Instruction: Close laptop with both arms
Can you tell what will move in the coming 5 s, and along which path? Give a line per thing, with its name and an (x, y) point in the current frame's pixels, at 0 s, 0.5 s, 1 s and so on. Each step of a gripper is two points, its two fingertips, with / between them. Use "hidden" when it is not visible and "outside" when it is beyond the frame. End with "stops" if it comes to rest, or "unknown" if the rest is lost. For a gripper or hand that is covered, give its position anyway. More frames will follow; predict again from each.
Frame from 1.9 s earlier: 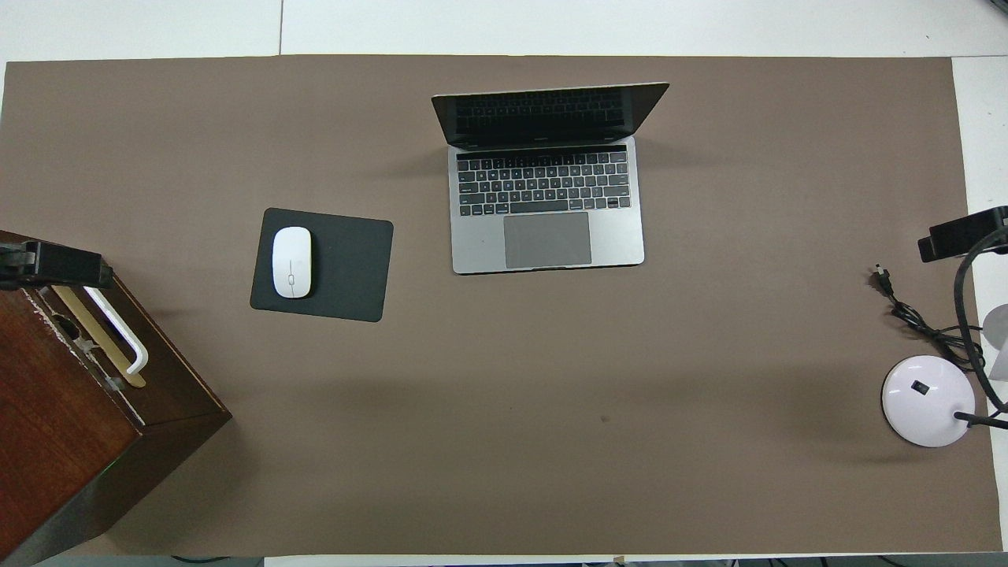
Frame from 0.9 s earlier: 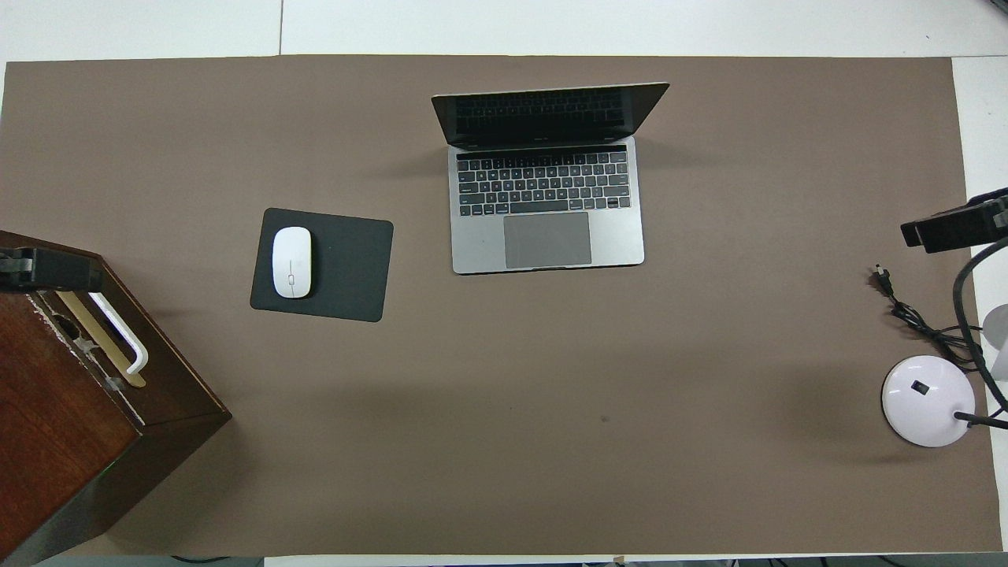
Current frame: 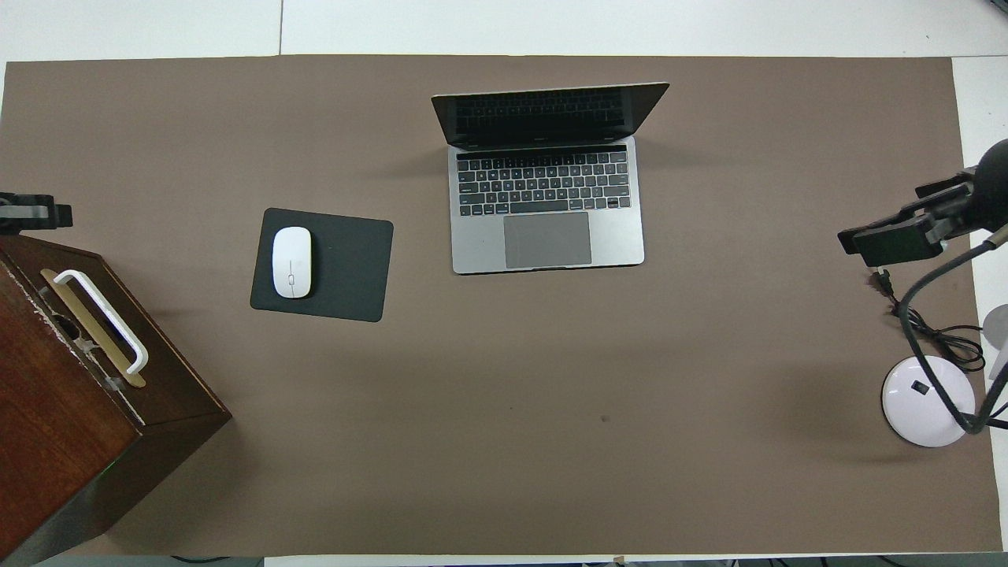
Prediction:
robot's left gripper: (117, 194)/(116, 194) (288, 230)/(287, 230) (386, 264)/(385, 263) (430, 253)/(430, 253) (454, 235)/(454, 235) (458, 229)/(458, 228) (444, 223)/(444, 223) (448, 215)/(447, 215) (448, 220)/(447, 220) (449, 219)/(448, 219) (466, 226)/(465, 225)
robot's right gripper: (881, 190)/(838, 220) (811, 178)/(811, 178) (746, 138)/(745, 138) (693, 101)/(692, 101) (647, 77)/(647, 77) (624, 59)/(623, 59) (601, 39)/(600, 39) (583, 52)/(582, 52) (580, 63)/(579, 63) (578, 66)/(577, 66) (567, 79)/(567, 79)

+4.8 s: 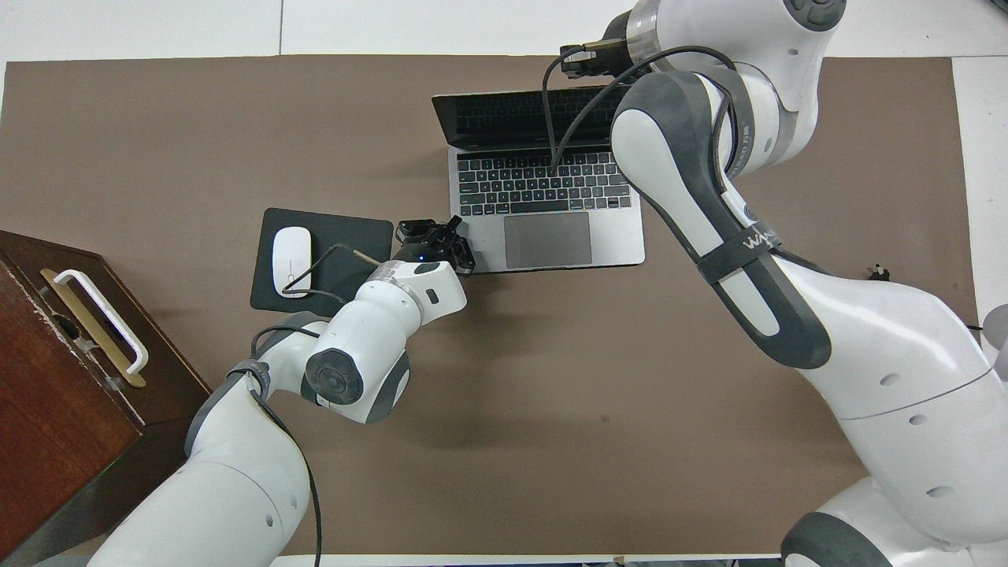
silver laptop: (548, 178) (548, 178) (548, 186) (548, 195) (547, 205) stops
robot's right gripper: (570, 74)/(569, 74) (568, 86)/(567, 86) (569, 101)/(568, 101) (570, 119)/(570, 119) (573, 136)/(572, 136) (578, 155)/(578, 155) (577, 166)/(576, 166) (577, 180)/(576, 180) (576, 190)/(576, 190) stops

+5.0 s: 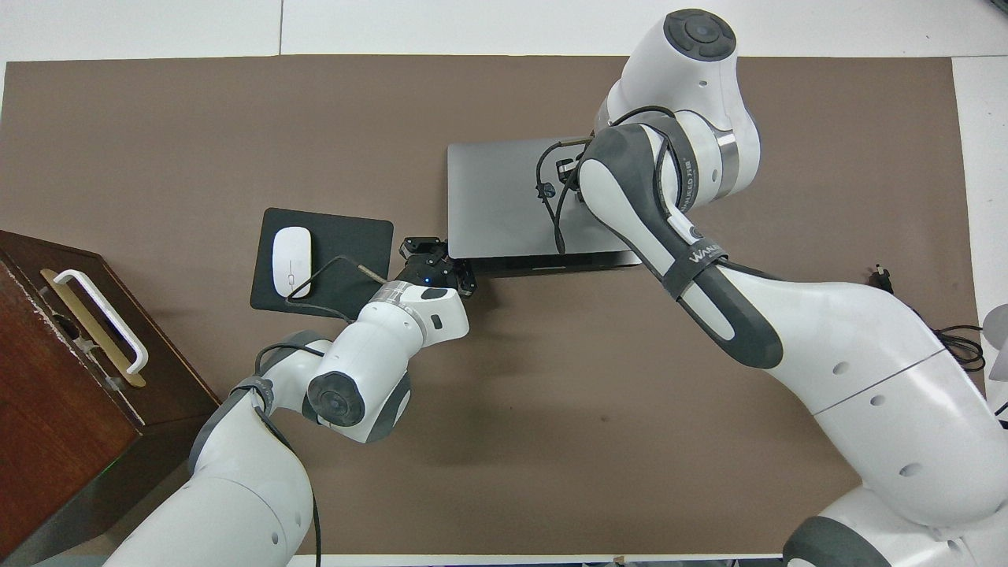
robot's left gripper: (459, 236)/(459, 236) (458, 237)/(458, 237) (447, 247)/(447, 247) (435, 258)/(434, 258) (393, 275)/(392, 275) (276, 266)/(276, 266) (169, 262)/(129, 255) (85, 272)/outside (71, 281)/outside (89, 269)/(4, 266) (87, 267)/(1, 266)
robot's right gripper: (579, 196)/(579, 196) (592, 194)/(592, 194) (622, 187)/(621, 187) (665, 194)/(664, 194) (720, 202)/(717, 202) (777, 210)/(716, 220) (806, 202)/(725, 215) (841, 209)/(754, 221) (839, 211)/(753, 223) (851, 214)/(766, 222) (855, 213)/(770, 221)

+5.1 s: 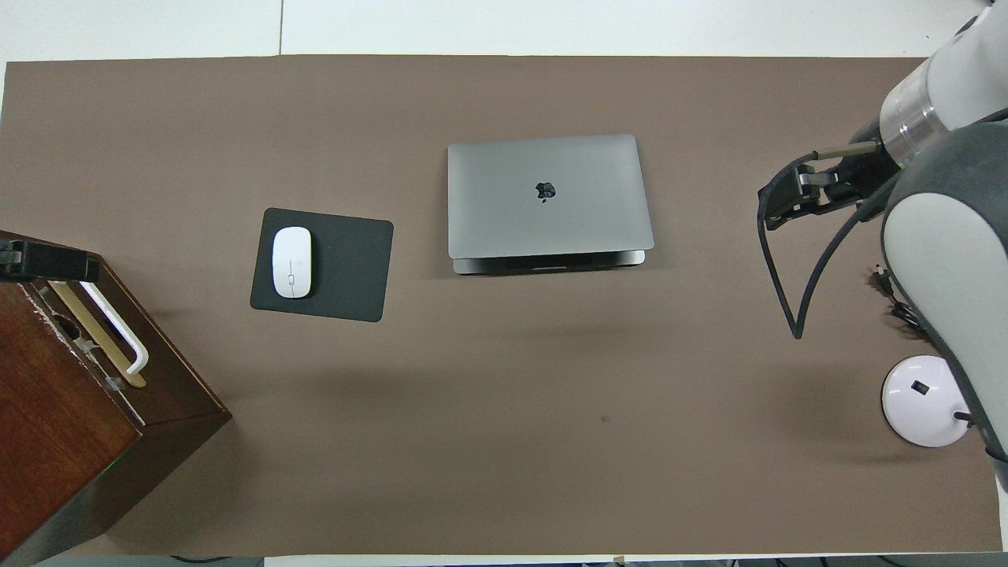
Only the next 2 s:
robot's right gripper: (855, 213)/(770, 221) (857, 222)/(773, 228) (879, 239)/(792, 246) (898, 235)/(812, 242) (900, 226)/(814, 232)

